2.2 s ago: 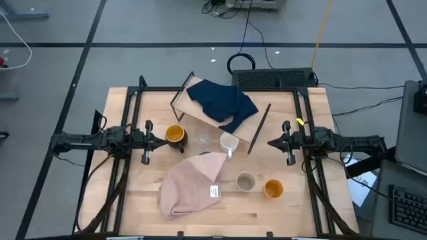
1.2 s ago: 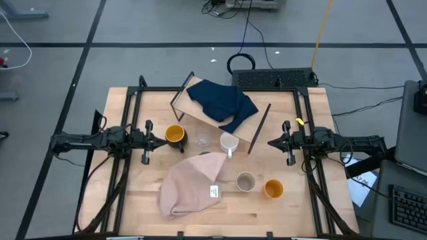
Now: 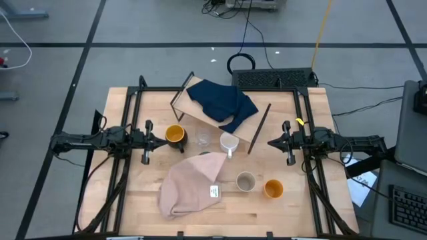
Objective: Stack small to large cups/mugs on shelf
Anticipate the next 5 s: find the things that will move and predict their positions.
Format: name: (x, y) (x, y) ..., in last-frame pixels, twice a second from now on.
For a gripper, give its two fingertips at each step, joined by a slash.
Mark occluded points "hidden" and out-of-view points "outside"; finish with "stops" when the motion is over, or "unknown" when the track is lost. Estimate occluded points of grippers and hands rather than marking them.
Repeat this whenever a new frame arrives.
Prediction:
robot's left gripper: (168, 142)/(168, 143) (168, 143)/(168, 143) (168, 142)/(168, 143) (168, 142)/(168, 143) (159, 139)/(159, 140) (161, 131)/(160, 139) (175, 149)/(173, 158) (176, 164)/(176, 171) (174, 161)/(175, 168) (176, 163)/(178, 169) (177, 162)/(179, 168)

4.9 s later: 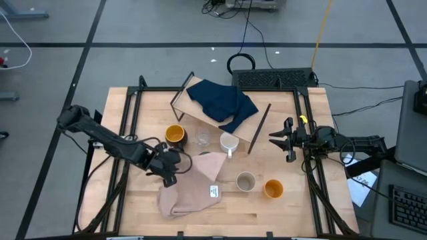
pink cloth: (191, 185) (191, 185) (191, 185) (191, 185) (190, 184) (183, 185) (170, 187) (160, 193) (158, 199) stops
robot's left gripper: (177, 162)/(179, 169) (180, 163)/(181, 170) (179, 164)/(180, 170) (179, 169)/(179, 170) (181, 169)/(181, 169) (176, 169)/(176, 169) (165, 179)/(165, 179) (148, 191)/(148, 191) (156, 198)/(156, 198) (161, 195)/(161, 197) (162, 198)/(161, 207)

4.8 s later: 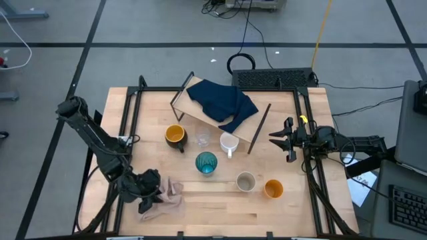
robot's left gripper: (163, 196)/(163, 203) (161, 194)/(158, 204) (173, 169)/(170, 182) (176, 153)/(176, 166) (176, 151)/(176, 164) stops
robot's right gripper: (268, 141)/(268, 137) (268, 141)/(268, 137) (268, 141)/(268, 136) (276, 135)/(275, 130) (266, 123)/(267, 118) (240, 119)/(240, 114) (235, 122)/(234, 113) (236, 127)/(235, 117) (235, 127)/(234, 118) (236, 126)/(235, 117) (237, 123)/(236, 120)

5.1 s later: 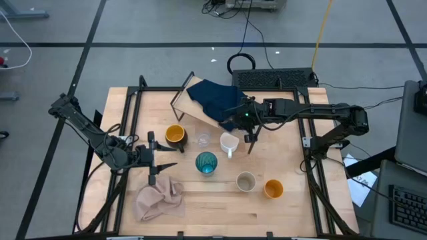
navy blue cloth: (222, 103) (218, 101) (220, 98) (244, 85) (275, 69) (280, 59) (296, 60) (305, 65) (291, 82) (288, 99) (285, 109)
robot's right gripper: (236, 122)/(236, 121) (231, 116)/(231, 116) (243, 77)/(243, 77) (273, 42)/(273, 42) (288, 20)/(288, 20) outside outside (331, 22)/(331, 22) (318, 47)/(318, 47) (310, 69)/(310, 69) (296, 87)/(296, 87)

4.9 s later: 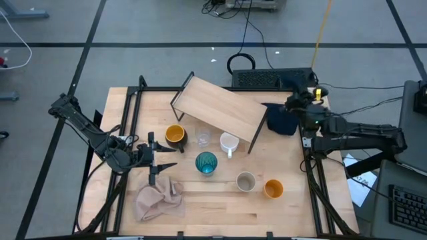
robot's right gripper: (297, 84)/(297, 84) (294, 91)/(294, 91) (290, 100)/(290, 100) (287, 103)/(287, 103) (285, 100)/(294, 96) (285, 98)/(296, 94) (276, 114)/(283, 106) (302, 144)/(304, 131) (298, 129)/(301, 116) (291, 89)/(297, 81) (311, 103)/(313, 97)

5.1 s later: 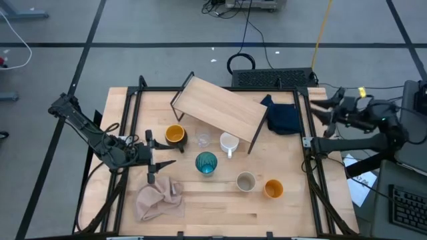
robot's left gripper: (175, 148)/(176, 160) (175, 148)/(176, 160) (176, 146)/(177, 158) (180, 148)/(180, 161) (192, 138)/(193, 149) (201, 137)/(202, 149) (205, 144)/(206, 154) (203, 148)/(204, 157) stops
robot's right gripper: (308, 108)/(309, 103) (286, 130)/(285, 123) (280, 140)/(278, 133) (274, 142)/(272, 133) (274, 142)/(272, 132) (273, 143)/(270, 133) (271, 144)/(268, 135) stops

